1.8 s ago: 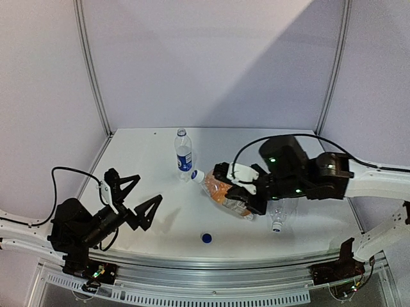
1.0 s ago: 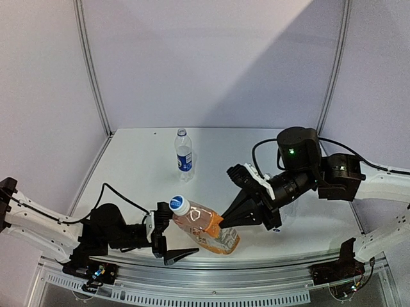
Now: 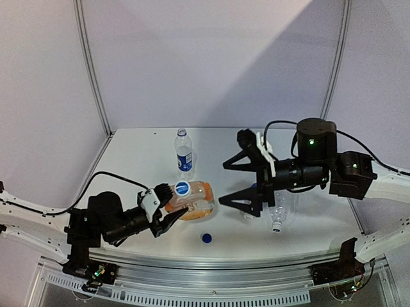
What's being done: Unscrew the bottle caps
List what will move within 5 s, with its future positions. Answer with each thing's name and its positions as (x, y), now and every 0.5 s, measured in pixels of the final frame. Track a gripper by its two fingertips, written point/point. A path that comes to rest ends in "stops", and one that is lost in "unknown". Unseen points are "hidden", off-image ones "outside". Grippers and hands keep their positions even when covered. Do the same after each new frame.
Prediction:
orange-label bottle: (190, 200) (186, 201) (186, 202) (186, 201) (183, 200) (183, 201) (184, 211) (186, 212) (189, 208) stops
white cap with blue top: (183, 189) (214, 194) (216, 197) (215, 195) (213, 190) (215, 192) hidden hidden (219, 202) stops
robot's left gripper: (177, 194)/(187, 209) (175, 195)/(184, 208) (174, 197)/(183, 209) (174, 196)/(183, 208) (173, 194)/(183, 206) (174, 195)/(184, 207) (175, 204)/(183, 217) (180, 204)/(187, 217) (177, 201)/(185, 212) (175, 199)/(183, 210) (175, 198)/(183, 209)
robot's right gripper: (220, 201)/(223, 167) (221, 174)/(235, 166) (218, 187)/(232, 182) (212, 191)/(225, 187) (211, 189)/(218, 188) (211, 193)/(217, 190) (217, 213)/(215, 204) (222, 218)/(218, 195) (231, 163)/(243, 157) (214, 195)/(224, 195) (214, 198)/(220, 198)

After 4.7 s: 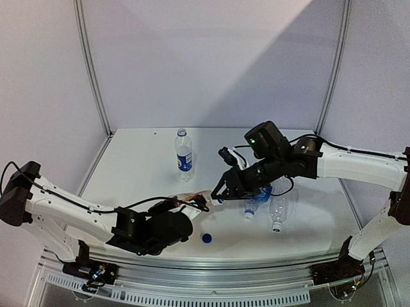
orange-label bottle: (187, 205) (188, 208) (189, 211) (190, 210) (190, 207) (192, 202) (193, 201) (196, 207) (200, 208) (204, 205) (220, 165)
white cap with blue top: (218, 200) (220, 204) (221, 209) (227, 210) (235, 217) (235, 217) (235, 217) hidden hidden hidden (235, 217)
robot's left gripper: (175, 198)/(183, 209) (175, 199)/(183, 210) (179, 203)/(186, 215) (179, 203)/(187, 214) (178, 201)/(186, 212) (178, 198)/(188, 209) (178, 196)/(187, 207) (183, 202)/(191, 215) (184, 206)/(191, 219) (173, 190)/(191, 213) (161, 182)/(181, 202)
robot's right gripper: (212, 197)/(221, 198) (214, 199)/(220, 199) (219, 214)/(219, 204) (221, 234)/(213, 219) (245, 222)/(249, 192) (247, 157)/(264, 136) (207, 194)/(220, 175) (193, 205)/(199, 183) (189, 200)/(192, 188) (196, 190)/(201, 180) (223, 141)/(231, 136)

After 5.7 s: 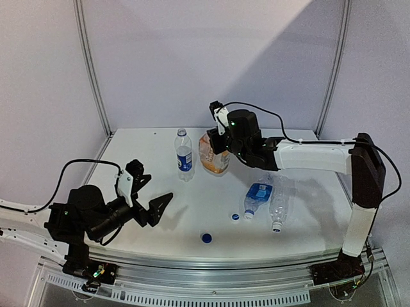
orange-label bottle: (214, 152) (213, 157) (213, 160) stops
robot's left gripper: (151, 177)/(172, 195) (150, 177)/(171, 194) (151, 178)/(172, 195) (151, 178)/(172, 195) (151, 178)/(173, 196) (153, 180)/(175, 198) (160, 186)/(181, 206) (165, 188)/(186, 209) (164, 184)/(185, 205) (157, 181)/(176, 201) (158, 182)/(177, 202)
robot's right gripper: (209, 132)/(216, 129) (208, 135)/(215, 133) (208, 140)/(215, 137) (206, 142)/(217, 138) (202, 144)/(220, 138) (214, 137)/(233, 132) (248, 163)/(267, 155) (277, 182)/(293, 171) (262, 208)/(268, 194) (263, 209)/(267, 196) (264, 208)/(266, 199)

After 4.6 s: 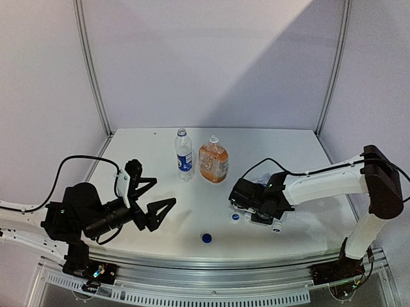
crushed blue-label bottle: (259, 194) (258, 193) (256, 191) (254, 180) (233, 185) (214, 192) (205, 201) (201, 209) (198, 214) (189, 208) (183, 207)
white cap with red print: (249, 216) (246, 215) (244, 209) (242, 192) (237, 188) (229, 187) (221, 192) (215, 203) (213, 207) (207, 198) (211, 199)
clear unlabelled bottle: (283, 203) (286, 204) (291, 206) (288, 211) (290, 216) stops
robot's left gripper: (156, 181)/(175, 200) (159, 183)/(178, 203) (159, 183)/(178, 203) (160, 184)/(180, 205) (184, 200)/(197, 230) (191, 196)/(208, 230) (192, 191)/(210, 225) (194, 195)/(211, 228) (196, 198)/(211, 229) (183, 190)/(199, 219) (183, 197)/(195, 222)
robot's right gripper: (262, 211)/(265, 199) (264, 206)/(265, 199) (261, 203)/(262, 202) (257, 193)/(258, 192) (243, 195)/(243, 194) (220, 208)/(220, 208) (212, 222)/(212, 222) (209, 227)/(210, 227) (209, 231)/(209, 231) (225, 226)/(229, 199) (225, 199)/(240, 178)

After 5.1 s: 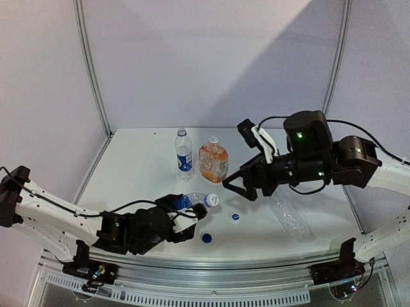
crushed blue-label bottle: (183, 208) (181, 207) (181, 207) (181, 207) (181, 207) (183, 207) (190, 212) (190, 212) (184, 204) (176, 194) (172, 191)
white cap with red print: (212, 200) (211, 198) (211, 198) (211, 198) (211, 198) (214, 200) (224, 210) (232, 212) (234, 196) (225, 173) hidden
robot's left gripper: (181, 196)/(194, 221) (180, 194)/(194, 219) (180, 195)/(194, 219) (180, 195)/(194, 219) (181, 195)/(194, 219) (182, 197)/(195, 221) (190, 204)/(201, 230) (187, 203)/(197, 228) (182, 198)/(195, 222) (164, 182)/(184, 204) (162, 182)/(182, 203)
robot's right gripper: (223, 185)/(240, 171) (207, 195)/(224, 189) (205, 199)/(218, 196) (206, 197)/(217, 195) (206, 200)/(215, 198) (210, 202)/(216, 197) (226, 216)/(223, 205) (231, 218)/(227, 209) (234, 204)/(233, 191) (232, 195)/(236, 186) (235, 222)/(239, 215)

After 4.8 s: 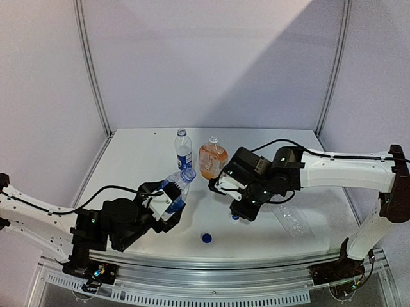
crushed blue-label bottle: (173, 192) (170, 189) (170, 189) (170, 190) (176, 197) (181, 207) (183, 211) (191, 208) (200, 204) (235, 176) (241, 157)
robot's left gripper: (164, 183)/(183, 204) (159, 179)/(180, 200) (160, 179)/(181, 200) (161, 180)/(181, 201) (170, 186)/(188, 209) (180, 196)/(194, 222) (183, 199)/(196, 226) (183, 200)/(196, 226) (176, 192)/(195, 222) stops
robot's right gripper: (234, 213)/(238, 205) (234, 232)/(237, 224) (234, 238)/(238, 230) (233, 238)/(239, 227) (229, 208)/(235, 194) (209, 194)/(214, 178) (191, 198)/(195, 183) (189, 193)/(191, 185) (197, 187)/(201, 179) (234, 155)/(241, 150) (239, 132)/(246, 130)

